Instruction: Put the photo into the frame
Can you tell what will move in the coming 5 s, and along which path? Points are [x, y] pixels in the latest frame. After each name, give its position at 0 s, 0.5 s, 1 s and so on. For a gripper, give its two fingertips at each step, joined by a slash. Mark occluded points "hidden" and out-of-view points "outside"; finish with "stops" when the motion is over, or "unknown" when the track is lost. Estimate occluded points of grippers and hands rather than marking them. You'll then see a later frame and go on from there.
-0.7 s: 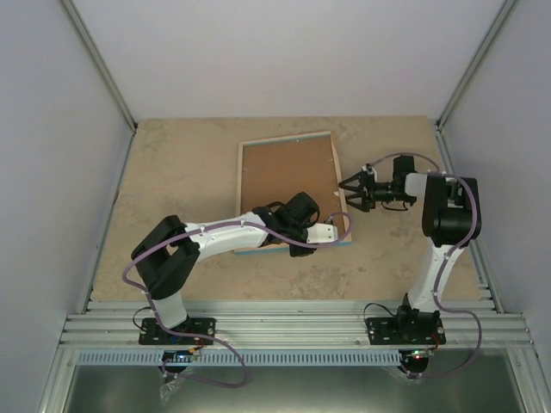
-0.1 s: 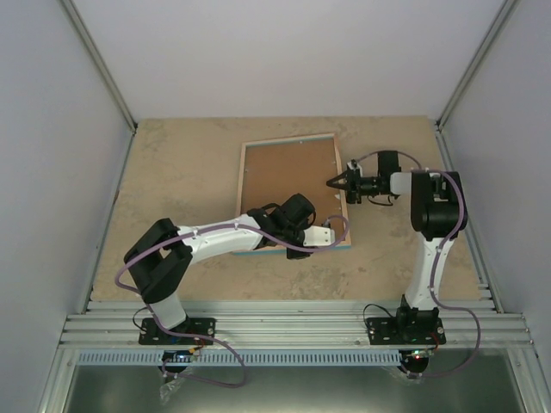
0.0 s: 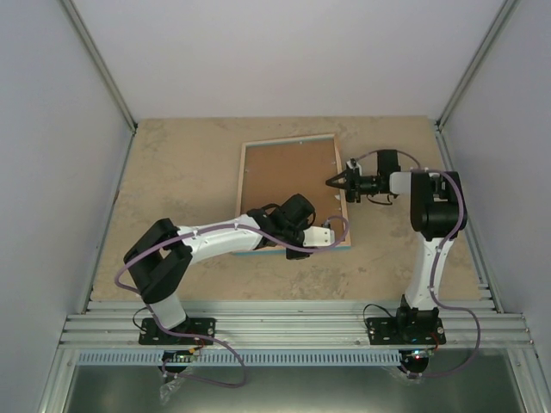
blue-edged picture frame with cat photo: [290, 192] [296, 189] [315, 147] [312, 133] [292, 169] [285, 200] [284, 210] [282, 213] [282, 213] [282, 213] [283, 217]
robot's left gripper: [316, 244]/[317, 249] [299, 193]/[309, 220] [228, 143]/[256, 163] [169, 148]/[203, 152] [135, 144]/[173, 141] [136, 144]/[173, 140] [151, 150]/[184, 147] [171, 157]/[201, 159] [216, 226]/[232, 253] [218, 237]/[231, 265] [221, 225]/[233, 254]
robot's right gripper: [327, 183]/[328, 191] [329, 182]/[330, 185] [344, 144]/[347, 145] [343, 115]/[349, 110] [284, 181]/[285, 174] [284, 232]/[282, 205] [278, 262]/[270, 231] [273, 253]/[264, 223] [289, 188]/[296, 167] [293, 175]/[302, 157] [306, 184]/[314, 170]

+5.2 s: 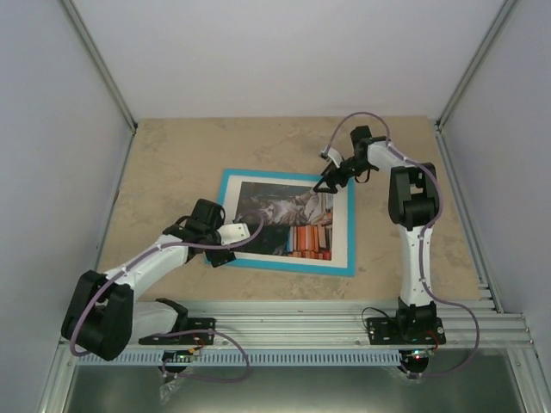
blue-edged picture frame with cat photo: [285, 221] [285, 224] [283, 211] [277, 217] [274, 217] [273, 216] [273, 214] [276, 213] stops
robot's left gripper: [222, 225]/[233, 254] [226, 240]/[230, 270] [204, 196]/[221, 220] [214, 177]/[234, 198] [213, 208]/[234, 226] [210, 222]/[229, 224] [214, 227]/[230, 229] [219, 231]/[233, 237] [221, 237]/[233, 246] [201, 217]/[220, 227] [143, 146]/[171, 151]
robot's right gripper: [314, 191]/[322, 178] [315, 193]/[322, 181] [332, 217]/[338, 203] [324, 256]/[326, 246] [324, 238]/[330, 229] [317, 225]/[326, 221] [319, 216]/[329, 214] [321, 212]/[331, 210] [321, 210]/[332, 208] [336, 200]/[352, 194] [383, 156]/[403, 143]

